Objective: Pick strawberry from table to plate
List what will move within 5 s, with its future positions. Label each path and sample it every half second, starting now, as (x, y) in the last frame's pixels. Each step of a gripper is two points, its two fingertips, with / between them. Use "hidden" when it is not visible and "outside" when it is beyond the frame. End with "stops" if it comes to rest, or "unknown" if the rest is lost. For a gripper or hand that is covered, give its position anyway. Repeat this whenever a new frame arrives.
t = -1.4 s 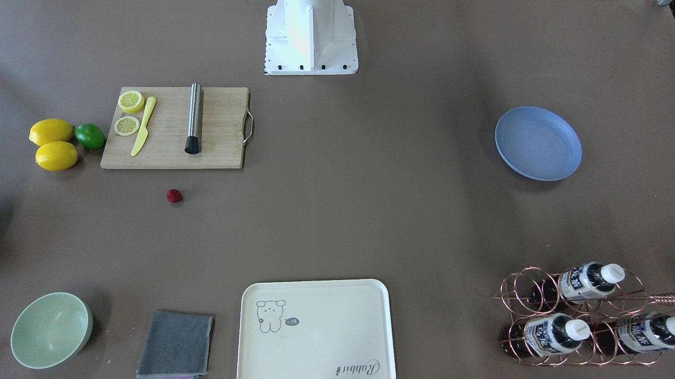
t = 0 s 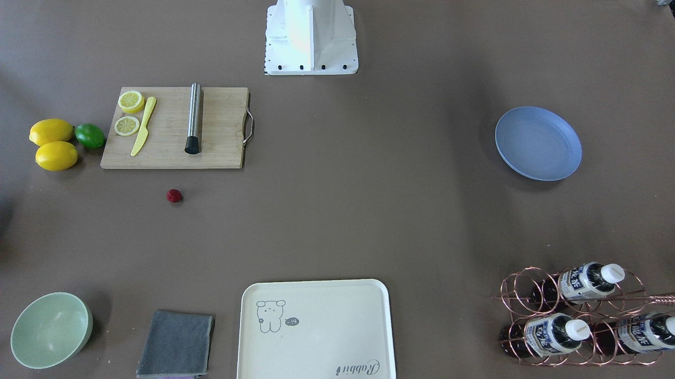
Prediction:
blue plate: (538, 143) (538, 143) (538, 143) (538, 143) (538, 143) (538, 143) (538, 143) (538, 143) (534, 144) (525, 145) (476, 140)
robot's left gripper: outside outside/(674, 125) outside/(641, 131) (634, 145)/(602, 141) (615, 150)/(585, 145) (594, 152)/(569, 148) (585, 153)/(568, 150) (582, 153)/(569, 150) (575, 151)/(574, 151) (567, 146)/(566, 146) (538, 136)/(537, 136)

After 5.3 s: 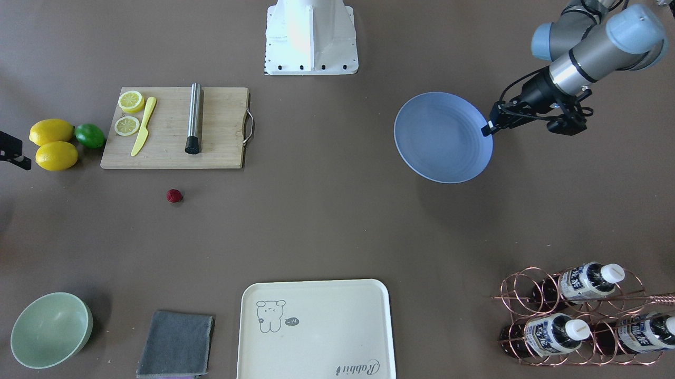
blue plate: (443, 137) (373, 140) (320, 143) (315, 144) stops
red strawberry: (174, 196) (174, 196) (174, 196) (174, 196) (174, 196) (173, 197) (193, 188) (232, 172) (270, 156) (305, 142) (306, 143)
robot's left gripper: (484, 134)/(482, 134) (403, 135)/(402, 135) (358, 136)/(356, 136) (354, 138)/(353, 138) (354, 138)/(351, 138) (364, 135)/(339, 135) (379, 139)/(351, 139) (461, 164)/(431, 164) (537, 175)/(507, 176) (546, 172)/(517, 173) (547, 171)/(517, 172)
robot's right gripper: (29, 165)/outside (106, 171)/(64, 181) (150, 172)/(110, 180) (179, 179)/(141, 187) (192, 188)/(156, 197) (183, 193)/(168, 197) (187, 196)/(173, 200) (231, 175)/(218, 177) (292, 148)/(279, 150) (312, 142)/(300, 144) (314, 142)/(302, 144)

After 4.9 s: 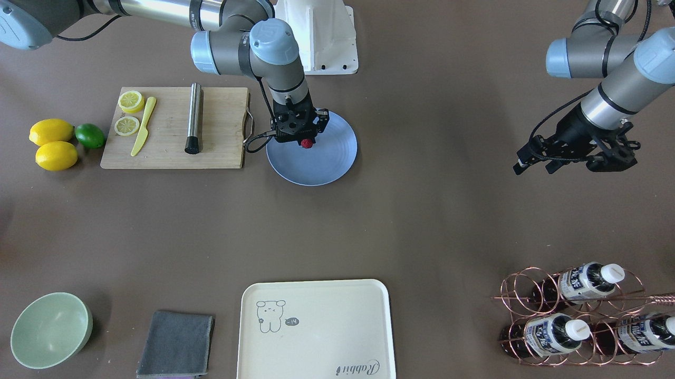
robot's left gripper: (547, 171)/(517, 172) (547, 171)/(516, 172) (547, 171)/(516, 172) (550, 168)/(520, 167) (630, 171)/(593, 168) outside/(657, 150) outside/(665, 147) outside/(664, 143) stops
robot's right gripper: (314, 142)/(302, 144) (314, 142)/(302, 144) (319, 140)/(299, 144) (305, 146)/(268, 151) (151, 179)/(108, 188) outside outside outside outside outside outside

